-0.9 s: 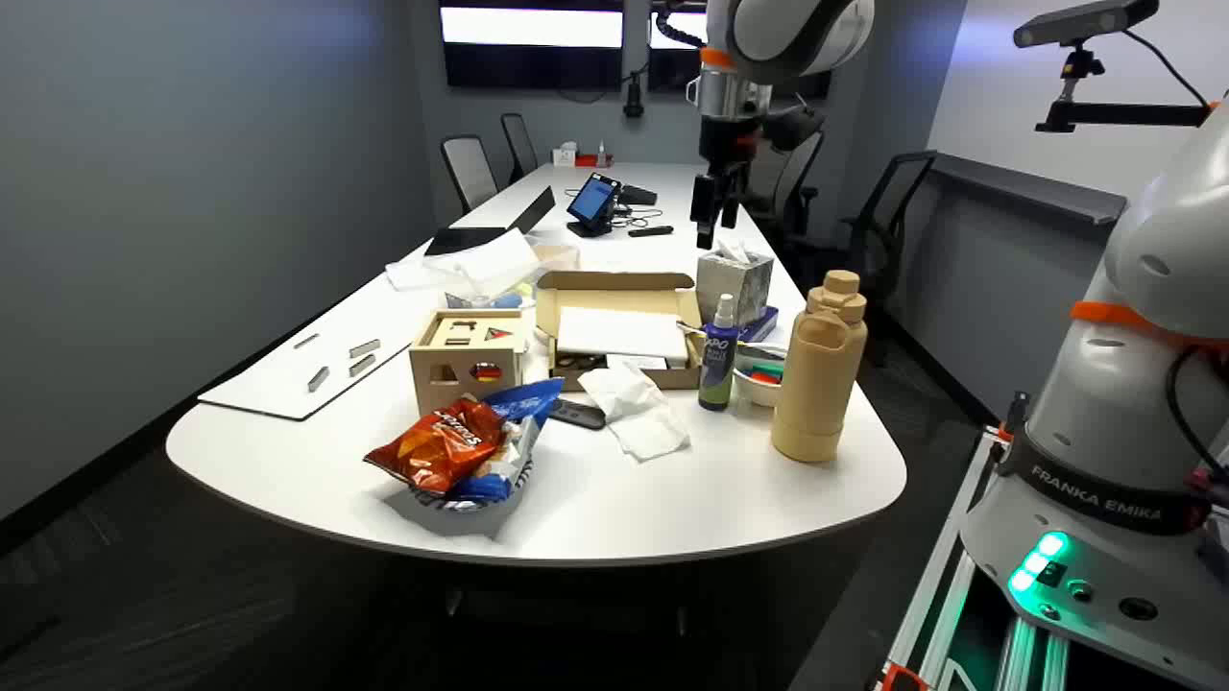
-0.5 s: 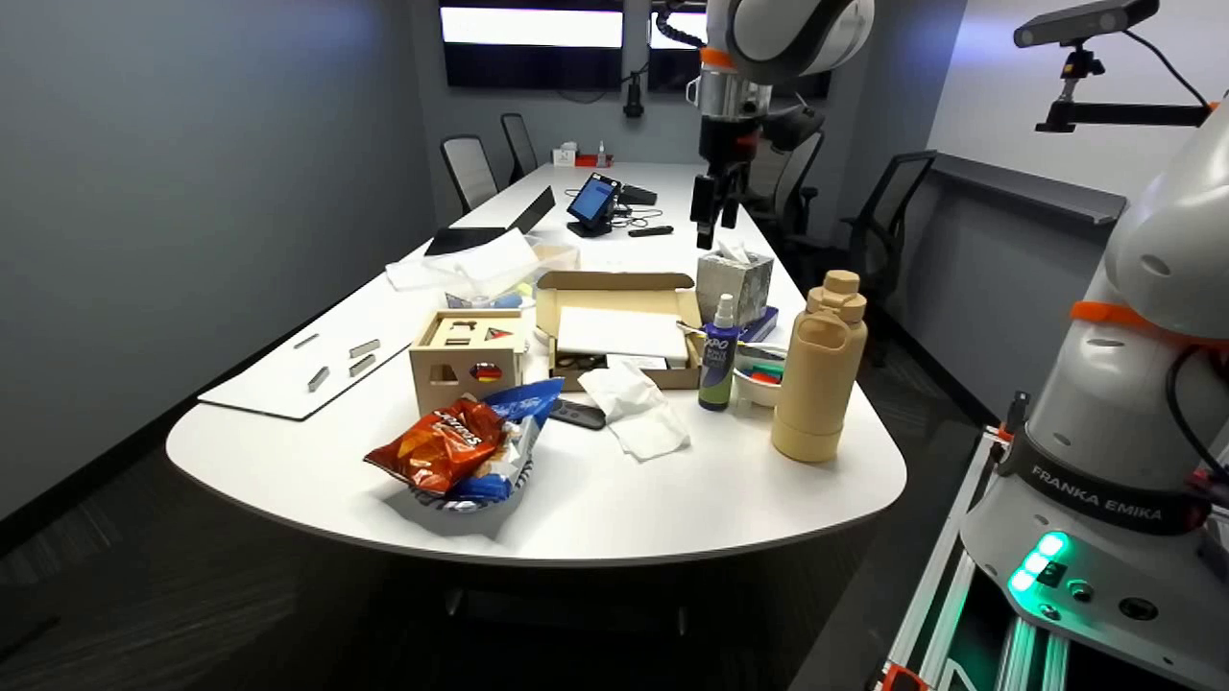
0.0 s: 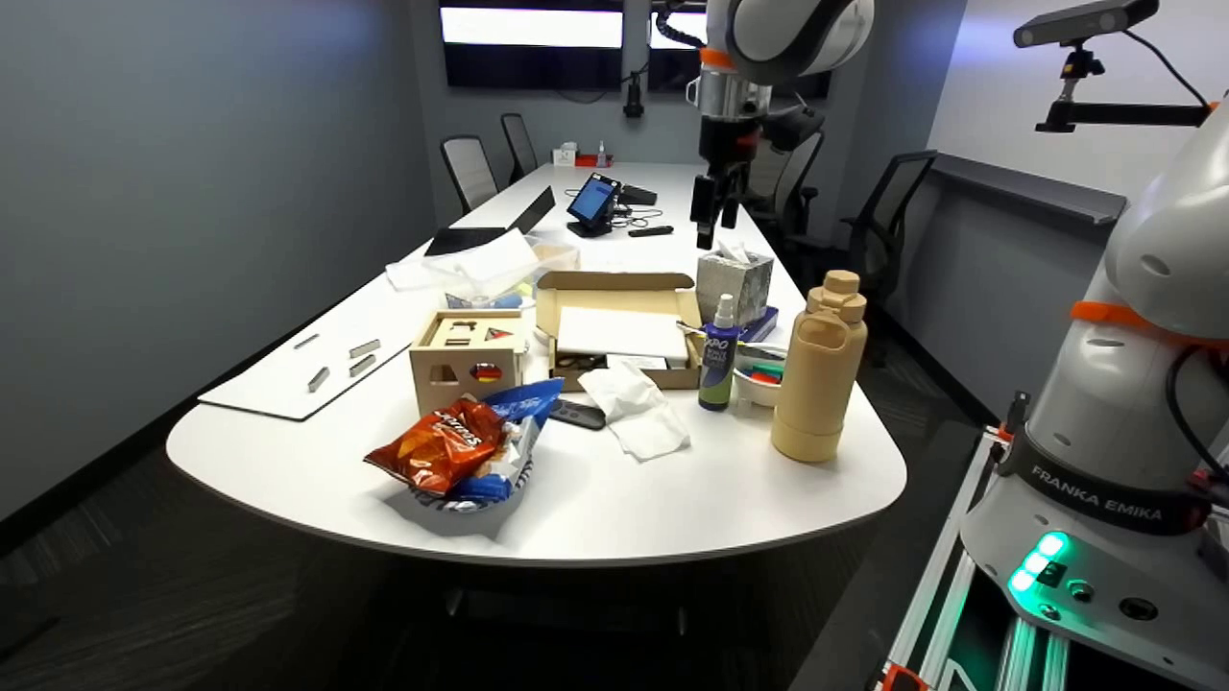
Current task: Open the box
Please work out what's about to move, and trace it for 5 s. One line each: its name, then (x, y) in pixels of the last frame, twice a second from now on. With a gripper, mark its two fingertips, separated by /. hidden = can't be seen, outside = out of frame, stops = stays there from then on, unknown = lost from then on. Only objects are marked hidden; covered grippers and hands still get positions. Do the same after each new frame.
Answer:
gripper: (726, 228)/(705, 248) (697, 210)/(677, 234) (626, 186)/(605, 214) (555, 205)/(534, 232) (517, 246)/(498, 275) (502, 283)/(482, 310) (494, 302)/(471, 328) (489, 312)/(461, 335) (492, 314)/(460, 337) (498, 316)/(465, 344) (502, 316)/(468, 346)

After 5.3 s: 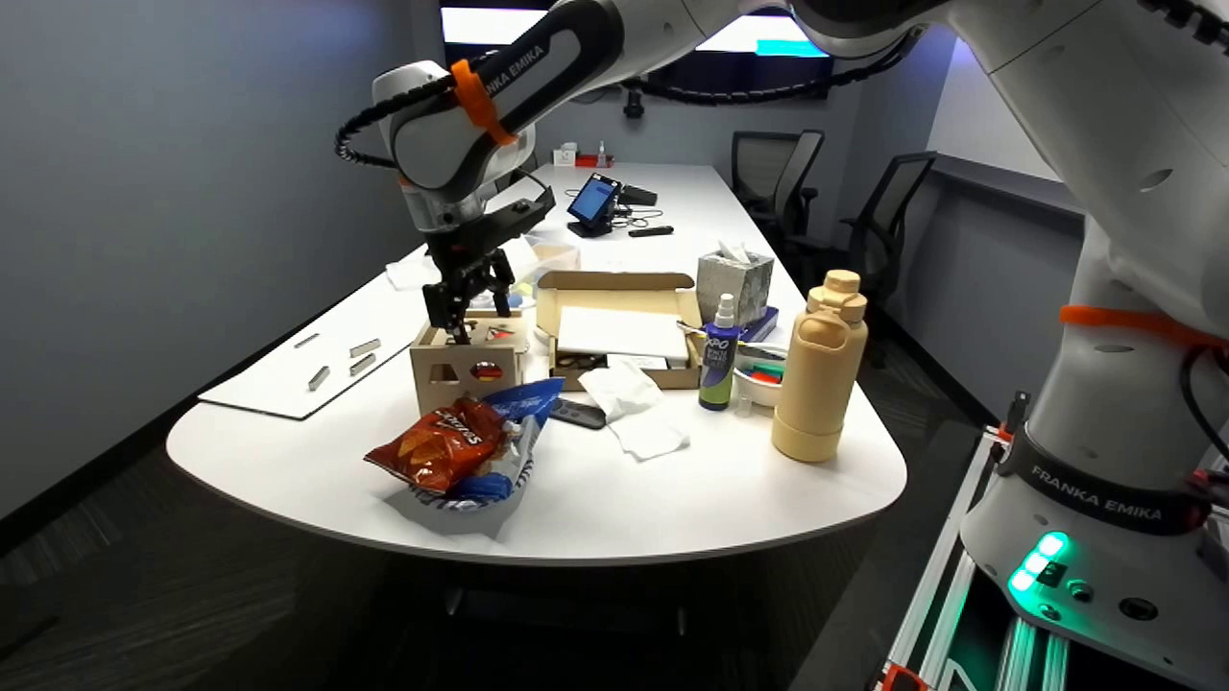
wooden shape sorter box: (468, 363) (476, 361) (481, 359) (482, 359) (482, 359) (483, 359) (484, 359) (488, 359) (494, 360) (503, 361) (510, 361)
wooden lid with cutouts: (478, 332) (487, 330) (492, 330) (492, 330) (492, 330) (498, 329) (506, 328) (517, 329) (529, 331) (540, 332) (552, 332)
gripper: (504, 316)/(469, 346) (516, 316)/(479, 346) (524, 317)/(485, 346) (519, 316)/(478, 341) (518, 318)/(475, 342) (525, 322)/(480, 346) (539, 324)/(495, 348) (553, 328)/(508, 352) (566, 328)/(520, 353) (580, 330)/(533, 355) (593, 329)/(545, 354)

